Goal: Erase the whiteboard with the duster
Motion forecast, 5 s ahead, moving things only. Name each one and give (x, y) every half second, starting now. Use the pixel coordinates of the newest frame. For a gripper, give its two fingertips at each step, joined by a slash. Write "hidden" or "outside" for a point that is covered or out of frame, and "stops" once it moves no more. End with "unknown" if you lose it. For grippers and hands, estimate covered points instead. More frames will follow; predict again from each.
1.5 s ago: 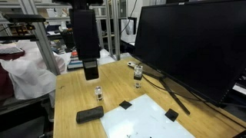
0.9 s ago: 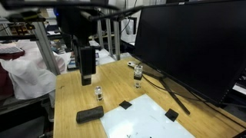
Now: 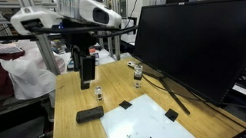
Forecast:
gripper: (87, 88)/(79, 72) (89, 102)/(82, 88) (90, 101)/(82, 87) (94, 110)/(86, 97) (89, 119)/(81, 105) (91, 118)/(84, 106) (92, 117)/(88, 110) (93, 116)/(90, 111) (96, 119)/(88, 108) stops

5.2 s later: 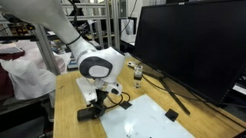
black whiteboard duster: (91, 113) (92, 112) (96, 117) (102, 124) (109, 131) (118, 134) (121, 135) (125, 136) (126, 136) (123, 136) (123, 134)
gripper: (95, 118)/(89, 107) (95, 115)/(91, 108) (100, 116)/(97, 109) (110, 129)/(106, 120) (117, 136)/(111, 126) outside/(118, 130) outside/(120, 130) outside/(123, 133) outside outside (126, 136)/(119, 127)

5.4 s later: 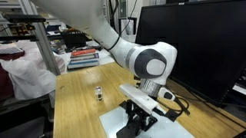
black whiteboard duster: (129, 131) (146, 126) (155, 126) (154, 125) (145, 116) (144, 116) (150, 124) (150, 125) (147, 126) (142, 127) (141, 128)
gripper: (138, 134)/(130, 125) (155, 128)/(145, 121) (163, 127)/(153, 120) (161, 126)/(151, 120) (150, 115)/(141, 111) (146, 112)/(138, 108) (156, 125)/(147, 120) (156, 127)/(147, 121) (155, 128)/(145, 122) (148, 128)/(138, 122) (148, 128)/(138, 123)

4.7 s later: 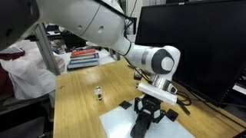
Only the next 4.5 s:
black whiteboard duster: (140, 128) (142, 128) (152, 134) (156, 135) (149, 128) (132, 122) (113, 117) (94, 112) (87, 111) (88, 111)
gripper: (147, 128)/(138, 122) (149, 129)/(139, 124) (160, 136)/(149, 129) (163, 136)/(153, 130) (158, 130)/(148, 124) (136, 123)/(127, 117) (120, 115)/(113, 108) (101, 113)/(96, 106) (92, 111)/(86, 104) (97, 109)/(88, 96)

